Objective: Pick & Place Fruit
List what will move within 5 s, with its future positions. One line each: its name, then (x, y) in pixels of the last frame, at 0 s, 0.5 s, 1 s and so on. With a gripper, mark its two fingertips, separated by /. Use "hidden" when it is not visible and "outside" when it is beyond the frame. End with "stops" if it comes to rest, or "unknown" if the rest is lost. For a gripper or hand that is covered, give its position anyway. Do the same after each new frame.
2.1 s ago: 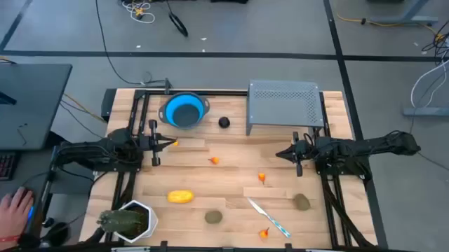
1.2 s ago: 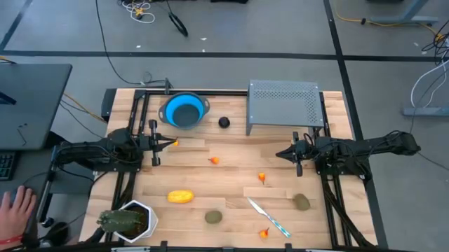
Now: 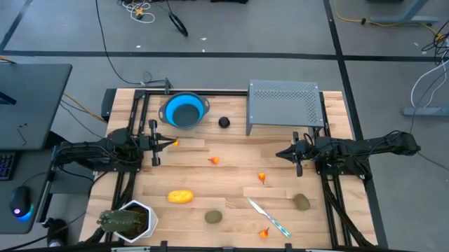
robot's left gripper: (176, 140)/(176, 141) (176, 140)/(176, 141) (176, 140)/(176, 141) (176, 140)/(176, 141) (176, 140)/(176, 141) (175, 139)/(175, 139) (175, 139)/(176, 140) (175, 139)/(175, 139) (175, 138)/(175, 139) (176, 137)/(176, 138) (187, 135)/(187, 137)
robot's right gripper: (276, 155)/(276, 155) (276, 155)/(276, 155) (276, 155)/(276, 155) (276, 155)/(276, 155) (276, 155)/(276, 155) (276, 155)/(276, 155) (276, 155)/(276, 155) (276, 154)/(276, 154) (277, 150)/(277, 150) (281, 136)/(281, 136) (284, 121)/(284, 121)

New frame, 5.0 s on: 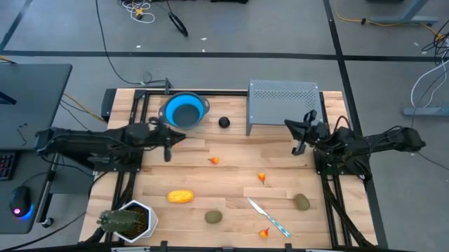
blue and gray colander: (184, 110) (184, 110) (184, 110) (183, 110) (181, 108) (191, 115) (199, 128) (206, 143) (212, 156) (213, 165) (213, 168)
robot's left gripper: (187, 135)/(187, 137) (190, 125)/(193, 133) (188, 120)/(192, 128) (186, 122)/(189, 129) (188, 126)/(188, 126) (191, 131)/(191, 131) (199, 145)/(199, 145) (199, 156)/(199, 156) (197, 170)/(196, 170) (196, 175)/(196, 175) (197, 178)/(197, 178)
robot's right gripper: (284, 121)/(284, 121) (276, 115)/(276, 114) (274, 119)/(276, 115) (274, 121)/(275, 116) (274, 121)/(276, 116) (273, 121)/(275, 117) (253, 126)/(255, 122) (230, 130)/(232, 123) (232, 162)/(230, 153) (237, 172)/(233, 165) (234, 179)/(229, 172)

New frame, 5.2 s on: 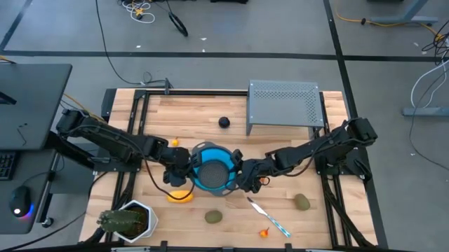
blue and gray colander: (213, 169) (214, 166) (215, 160) (213, 152) (212, 150) (212, 145) (216, 123) (238, 105) (274, 97) (293, 96) (299, 95)
robot's left gripper: (198, 177)/(197, 177) (201, 173)/(199, 174) (204, 164)/(199, 171) (204, 158)/(198, 168) (210, 156)/(203, 170) (209, 150)/(205, 166) (189, 122)/(190, 140) (193, 128)/(195, 144) stops
robot's right gripper: (231, 178)/(228, 173) (229, 180)/(229, 179) (227, 168)/(227, 167) (226, 165)/(226, 164) (224, 165)/(224, 164) (225, 157)/(224, 156) (223, 137)/(223, 136) (241, 123)/(241, 121) (274, 116)/(274, 115) (288, 111)/(288, 110) (296, 105)/(297, 104)

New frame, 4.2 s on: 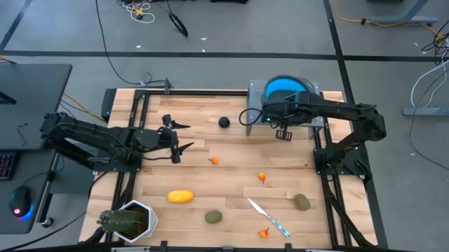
blue and gray colander: (289, 97) (296, 95) (302, 94) (307, 93) (306, 93) stops
robot's right gripper: (284, 116)/(284, 114) (293, 107)/(294, 106) (297, 104)/(297, 104) (295, 105)/(296, 104) (295, 106)/(296, 105) (295, 105)/(295, 104) (296, 110)/(297, 109) (296, 111)/(297, 109) (293, 115)/(297, 108) (288, 113)/(293, 106) (260, 123)/(263, 114)

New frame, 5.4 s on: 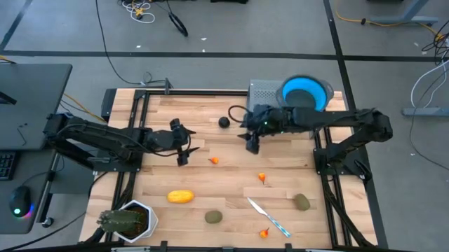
robot's left gripper: (196, 133)/(199, 147) (201, 136)/(202, 149) (203, 130)/(204, 142) (203, 130)/(203, 142) (202, 135)/(203, 146) (202, 138)/(202, 149) (201, 141)/(201, 152) stops
robot's right gripper: (238, 136)/(240, 127) (224, 125)/(228, 116) (219, 120)/(223, 112) (216, 123)/(222, 113) (218, 125)/(224, 115) (219, 124)/(224, 114) (221, 127)/(226, 117) (225, 132)/(230, 122) (225, 142)/(230, 133) (220, 141)/(224, 132) (235, 107)/(242, 97)

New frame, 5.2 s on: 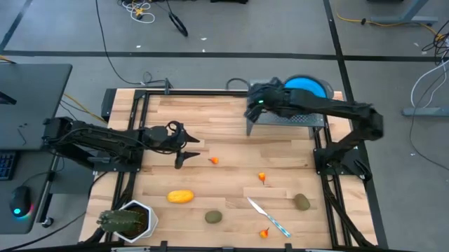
robot's right gripper: (251, 100)/(259, 90) (285, 89)/(297, 82) (293, 87)/(306, 80) (276, 94)/(289, 84) (263, 147)/(267, 132) (257, 174)/(260, 158) (258, 184)/(260, 169) (260, 183)/(264, 169) (260, 180)/(264, 169) (261, 179)/(263, 171) (262, 166)/(264, 160)

